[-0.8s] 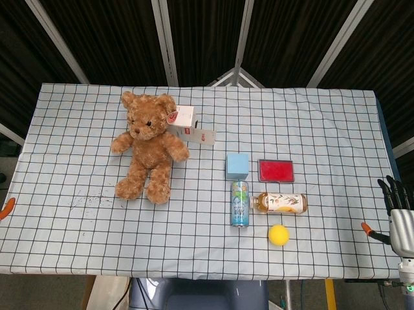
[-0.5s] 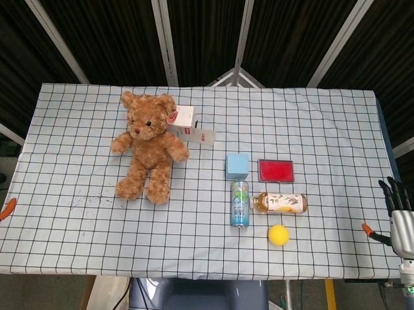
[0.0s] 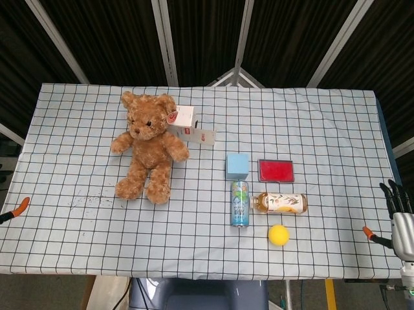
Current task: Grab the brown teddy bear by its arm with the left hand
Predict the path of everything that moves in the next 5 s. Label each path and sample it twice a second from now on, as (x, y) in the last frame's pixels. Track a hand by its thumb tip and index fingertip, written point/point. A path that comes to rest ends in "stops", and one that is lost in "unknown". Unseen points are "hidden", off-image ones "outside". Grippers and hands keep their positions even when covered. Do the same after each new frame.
left robot hand: (28, 198)/(3, 170) (49, 191)/(34, 164) (76, 164)/(67, 140) (96, 156)/(88, 136) (119, 157)/(113, 138) (124, 153)/(118, 136) (121, 150)/(116, 138) (118, 146)/(114, 135) (119, 141)/(117, 130) (119, 136)/(116, 124) (115, 141)/(113, 130)
right robot hand: (364, 227)/(380, 183) (362, 227)/(379, 183) (359, 227)/(375, 183) (358, 227)/(373, 183) stops

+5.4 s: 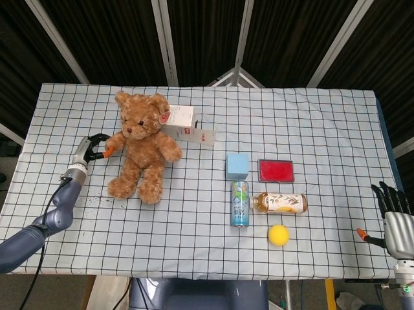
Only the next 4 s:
left robot hand: (113, 147)/(110, 137) (115, 145)/(113, 134) (117, 145)/(115, 135) (118, 142)/(116, 131) (119, 144)/(117, 134) (120, 142)/(118, 132) (119, 140)/(116, 130) (121, 149)/(114, 130) (125, 154)/(111, 123)

